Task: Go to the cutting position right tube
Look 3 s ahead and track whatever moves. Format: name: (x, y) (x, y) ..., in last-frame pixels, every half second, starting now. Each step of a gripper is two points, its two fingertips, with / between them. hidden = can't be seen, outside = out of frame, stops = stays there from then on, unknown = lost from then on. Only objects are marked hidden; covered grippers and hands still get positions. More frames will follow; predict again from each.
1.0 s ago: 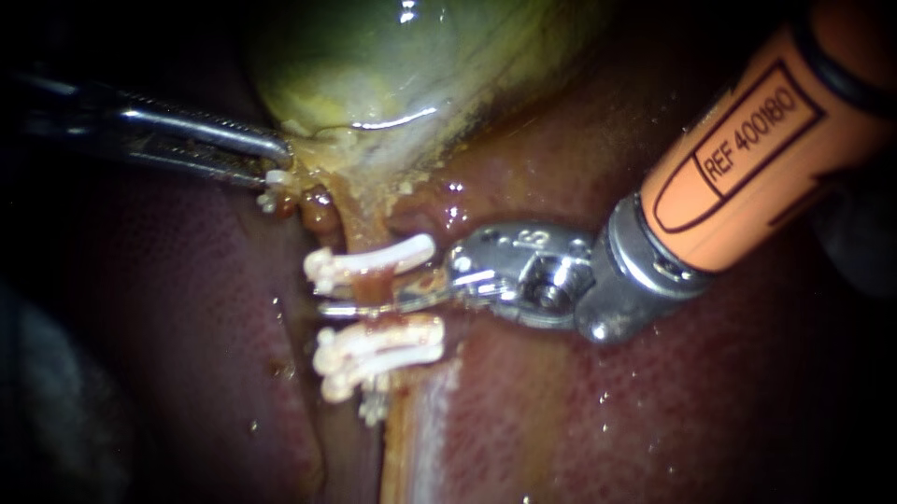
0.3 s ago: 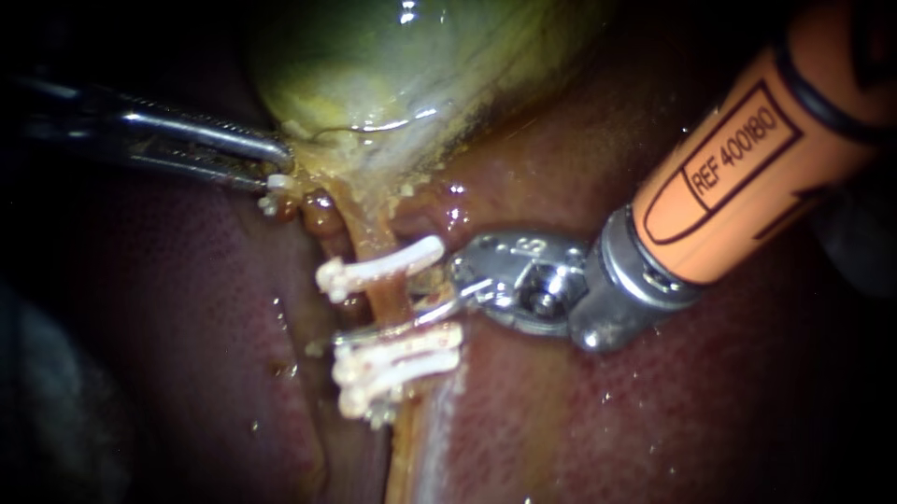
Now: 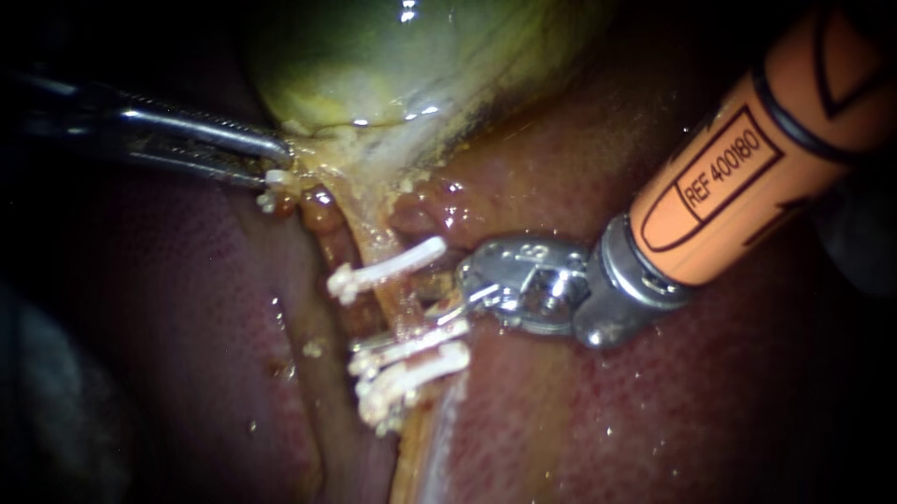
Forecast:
tan tube with white clips: (408, 333) (388, 332) (388, 332) (388, 332) (384, 332) (378, 333) (371, 333)
right gripper: (349, 349)/(355, 329) (383, 336)/(416, 269) (405, 330)/(429, 262) (367, 349)/(404, 295) (335, 358)/(367, 305) (306, 359)/(321, 301) (278, 361)/(276, 297)

